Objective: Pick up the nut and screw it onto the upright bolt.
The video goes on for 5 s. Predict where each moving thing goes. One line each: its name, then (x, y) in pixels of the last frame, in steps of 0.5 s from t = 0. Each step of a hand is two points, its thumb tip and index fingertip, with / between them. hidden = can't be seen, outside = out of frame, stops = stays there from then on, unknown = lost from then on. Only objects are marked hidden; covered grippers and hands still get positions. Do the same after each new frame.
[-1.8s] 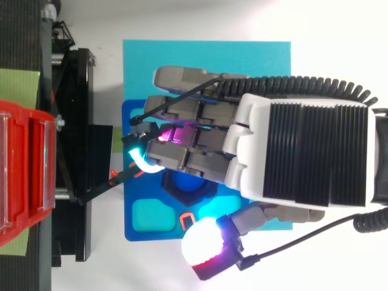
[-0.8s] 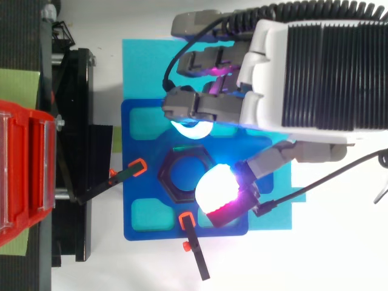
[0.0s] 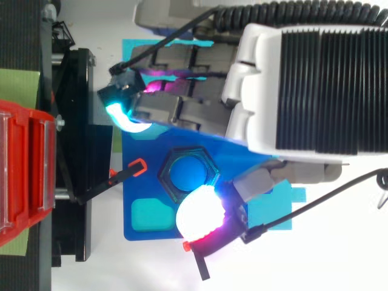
five-fingered robot hand: (195, 211)/(131, 122) (196, 235)/(130, 148) (196, 245)/(132, 160) (198, 246)/(138, 164) (203, 234)/(153, 157) (208, 218)/(170, 147) (214, 204)/(187, 138) (215, 199)/(192, 133) (201, 227)/(145, 141) (194, 255)/(116, 170) (195, 260)/(122, 179)

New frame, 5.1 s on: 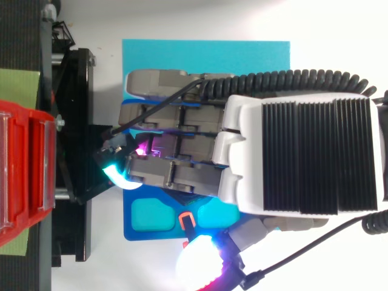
five-fingered robot hand: (196, 260)/(124, 180) (199, 255)/(131, 176) (206, 242)/(142, 167) (212, 228)/(154, 158) (218, 215)/(166, 149) (224, 196)/(206, 137) (217, 205)/(183, 131) (208, 232)/(143, 153) (203, 250)/(122, 170) (205, 250)/(129, 171) (207, 250)/(135, 173)

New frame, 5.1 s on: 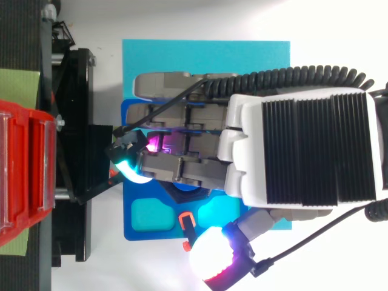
five-fingered robot hand: (207, 250)/(136, 173) (211, 235)/(147, 164) (215, 221)/(159, 154) (222, 201)/(171, 136) (229, 179)/(182, 115) (219, 189)/(162, 124) (205, 213)/(139, 146) (204, 222)/(142, 157) (205, 223)/(149, 160) (208, 216)/(157, 153) (210, 208)/(169, 148)

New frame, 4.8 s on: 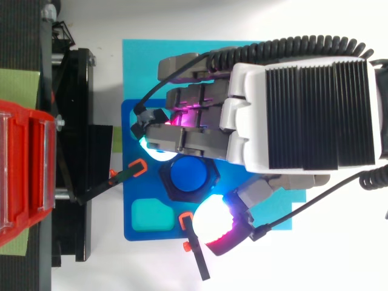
five-fingered robot hand: (209, 215)/(160, 152) (212, 199)/(181, 142) (215, 184)/(202, 131) (207, 198)/(161, 130) (202, 222)/(135, 152) (199, 241)/(121, 172) (200, 240)/(125, 172) (204, 233)/(135, 167) (207, 224)/(147, 160) (211, 210)/(162, 150) (216, 188)/(189, 132)

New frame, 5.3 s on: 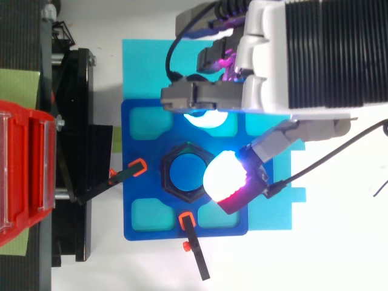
five-fingered robot hand: (220, 173)/(207, 119) (212, 183)/(153, 109) (206, 221)/(130, 145) (203, 239)/(121, 162) (206, 246)/(122, 166) (206, 253)/(125, 172) (209, 252)/(130, 174) (212, 248)/(140, 173) (214, 236)/(152, 166) (216, 220)/(168, 152) (220, 202)/(190, 138)

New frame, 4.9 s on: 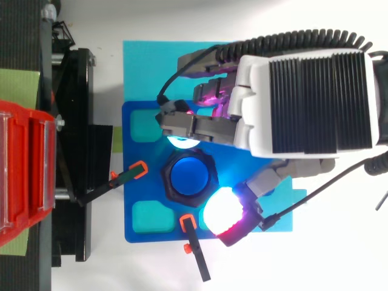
five-fingered robot hand: (219, 206)/(184, 141) (226, 187)/(215, 127) (220, 187)/(182, 112) (211, 224)/(138, 143) (207, 249)/(128, 171) (208, 243)/(138, 169) (211, 230)/(149, 160) (214, 218)/(160, 152) (216, 201)/(181, 138) (218, 181)/(206, 129) (210, 192)/(173, 121)

